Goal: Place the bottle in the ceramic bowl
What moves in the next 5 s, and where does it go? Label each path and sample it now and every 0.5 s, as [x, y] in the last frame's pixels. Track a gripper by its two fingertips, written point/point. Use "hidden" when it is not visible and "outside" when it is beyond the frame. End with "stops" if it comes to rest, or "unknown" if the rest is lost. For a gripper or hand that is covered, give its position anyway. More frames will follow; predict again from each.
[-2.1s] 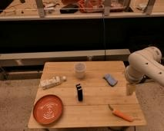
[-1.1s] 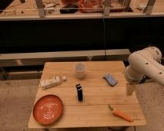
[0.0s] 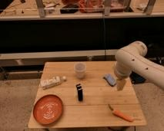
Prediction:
robot's right gripper: [118, 91]/[112, 73] [111, 87]/[104, 70] [104, 86]/[95, 69] [94, 84]/[84, 68] [88, 83]/[77, 68] [85, 81]/[73, 67] [80, 79]/[67, 67] [76, 78]/[62, 67] [74, 77]/[60, 66] [72, 77]/[58, 67] [69, 80]/[56, 69]

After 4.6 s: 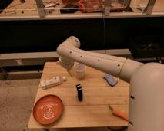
robot's right gripper: [71, 78]/[58, 67] [68, 80]/[55, 70] [65, 82]/[53, 72] [63, 85]/[51, 75] [62, 86]/[50, 76] [62, 87]/[51, 77] [62, 87]/[52, 77] [62, 88]/[52, 78] [60, 88]/[51, 78] [60, 88]/[50, 78] [61, 88]/[52, 79]

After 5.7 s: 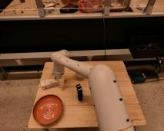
white labelled plastic bottle: [53, 82] [53, 83] [52, 84] [52, 82] [55, 83] [55, 86] [54, 90] [52, 95] [50, 98] [49, 99] [49, 100]
robot's right gripper: [60, 88]/[51, 79] [59, 87]/[53, 81] [55, 84]/[54, 83] [56, 81]/[55, 81] [59, 83]/[58, 82] [59, 85]/[59, 84] [58, 88]/[58, 88] [57, 92]/[56, 91] [56, 95]/[55, 95] [55, 97]/[53, 95] [55, 98]/[52, 95]

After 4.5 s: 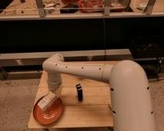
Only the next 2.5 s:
robot's right gripper: [55, 97]/[53, 95] [55, 98]/[52, 95] [55, 98]/[51, 96] [55, 99]/[51, 96] [55, 99]/[50, 96] [55, 100]/[49, 96]

